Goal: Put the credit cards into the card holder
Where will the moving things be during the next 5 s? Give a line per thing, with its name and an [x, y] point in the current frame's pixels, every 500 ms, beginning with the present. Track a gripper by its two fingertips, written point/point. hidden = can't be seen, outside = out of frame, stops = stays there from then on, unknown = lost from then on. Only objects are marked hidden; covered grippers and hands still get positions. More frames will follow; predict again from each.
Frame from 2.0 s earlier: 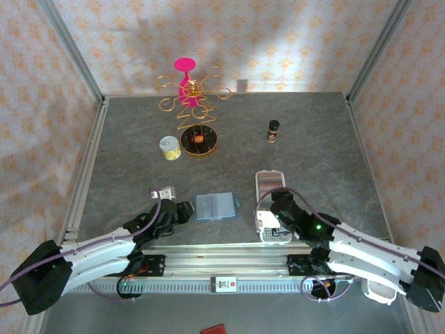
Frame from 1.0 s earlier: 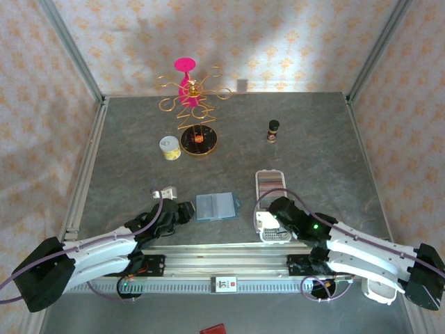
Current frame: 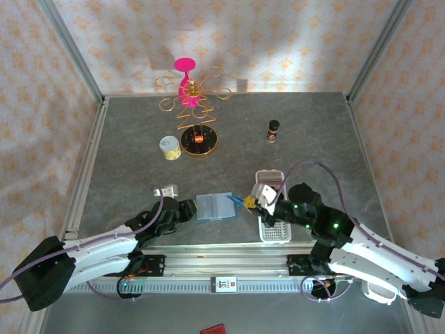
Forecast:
blue credit card: [236, 200] [220, 190] [217, 198] [219, 199] [219, 200] [218, 202] [219, 201] [217, 202] [215, 204] [211, 205] [207, 204]
robot's right gripper: [245, 201]/[245, 201] [225, 189]/[225, 189] [222, 200]/[222, 200] [225, 198]/[225, 198] [223, 199]/[223, 199] [223, 200]/[223, 200] [224, 200]/[224, 200] [222, 202]/[222, 202] [222, 205]/[222, 205] [216, 206]/[216, 206] [211, 203]/[211, 203]

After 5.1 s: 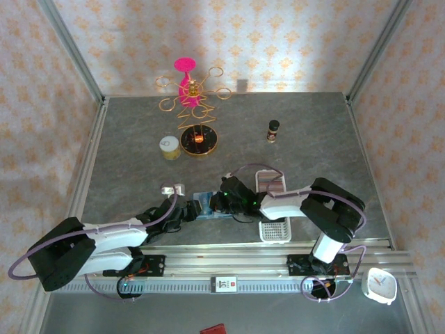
teal card holder: [213, 205] [215, 205] [216, 204] [217, 204] [218, 204] [220, 205] stops
robot's left gripper: [192, 207]/[199, 205] [193, 206]/[200, 205] [194, 205]/[201, 204] [195, 205]/[202, 203] [196, 205]/[201, 204] [200, 207]/[203, 206] [200, 209]/[203, 208] [190, 209]/[196, 207] [193, 205]/[207, 202] [195, 208]/[210, 205] [197, 208]/[211, 205]
robot's right gripper: [211, 203]/[212, 203] [213, 203]/[214, 203] [211, 201]/[214, 202] [222, 205]/[230, 206] [215, 203]/[223, 204] [206, 199]/[213, 201] [195, 194]/[201, 196] [218, 175]/[228, 170] [265, 209]/[272, 183] [275, 214]/[276, 190] [274, 210]/[274, 199]

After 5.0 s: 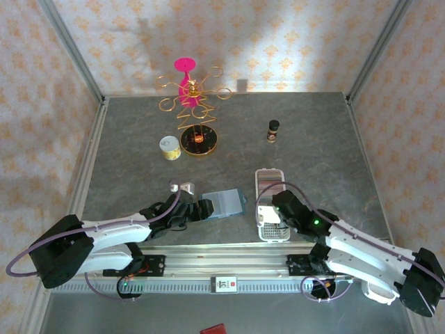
black credit card: hidden hidden hidden hidden hidden hidden hidden hidden [241, 187] [227, 195] [223, 195]
robot's right gripper: [274, 209]/[274, 199] [275, 207]/[275, 203] [275, 214]/[276, 198] [274, 223]/[274, 197] [273, 216]/[273, 198] [273, 210]/[273, 203] [274, 208]/[274, 206] [270, 204]/[270, 204] [242, 182]/[242, 182] [227, 197]/[227, 197] [225, 195]/[225, 195]

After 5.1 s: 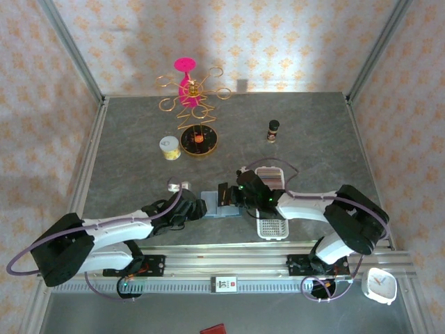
teal card holder: [221, 204] [221, 204] [221, 204] [221, 204] [220, 204] [219, 203] [217, 203] [216, 202] [213, 202] stops
black credit card: [223, 194] [223, 194] [223, 195] [220, 198] [219, 202] [216, 202] [212, 202] [209, 202] [205, 202] stops
robot's left gripper: [192, 207]/[203, 205] [194, 205]/[204, 204] [195, 206]/[204, 205] [195, 206]/[204, 205] [195, 206]/[203, 205] [194, 206]/[204, 204] [192, 205]/[202, 203] [188, 204]/[197, 201] [189, 204]/[199, 201] [190, 204]/[199, 201] [196, 199]/[201, 197]
robot's right gripper: [226, 195]/[226, 195] [226, 195]/[227, 195] [226, 196]/[226, 196] [223, 200]/[223, 200] [221, 203]/[221, 203] [219, 204]/[219, 204] [212, 202]/[213, 202] [213, 202]/[217, 202] [215, 201]/[215, 201] [210, 203]/[210, 203] [210, 203]/[210, 203]

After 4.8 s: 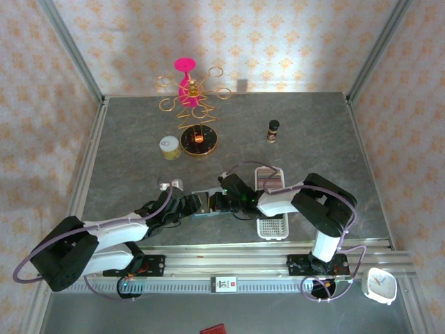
teal card holder: [211, 202] [212, 203] [208, 204] [204, 204] [203, 205] [203, 206] [205, 206] stops
black credit card: [202, 202] [203, 202] [198, 203] [193, 204] [191, 204] [192, 205] [192, 205] hidden hidden hidden hidden
robot's left gripper: [191, 203]/[199, 200] [198, 199]/[199, 199] [187, 199]/[187, 199] [186, 200]/[186, 200] [186, 200]/[186, 200] [186, 200]/[186, 200] [194, 201]/[199, 200] [211, 206]/[212, 205] [209, 207]/[209, 207] [205, 210]/[205, 210] [205, 211]/[205, 211]
robot's right gripper: [210, 203]/[210, 203] [211, 204]/[211, 204] [225, 194]/[235, 194] [224, 196]/[235, 196] [218, 195]/[224, 195] [223, 196]/[223, 196] [223, 199]/[223, 199] [224, 199]/[224, 199] stops

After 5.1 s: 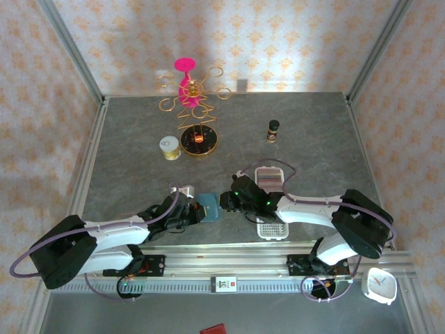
robot's right gripper: [222, 199]/[227, 200] [219, 198]/[223, 198] [221, 200]/[223, 200] [220, 200]/[225, 200] [220, 200]/[226, 200] [215, 202]/[226, 201] [214, 201]/[222, 201] [218, 202]/[221, 202] [218, 201]/[219, 201] [212, 204]/[212, 204] [209, 205]/[209, 205]

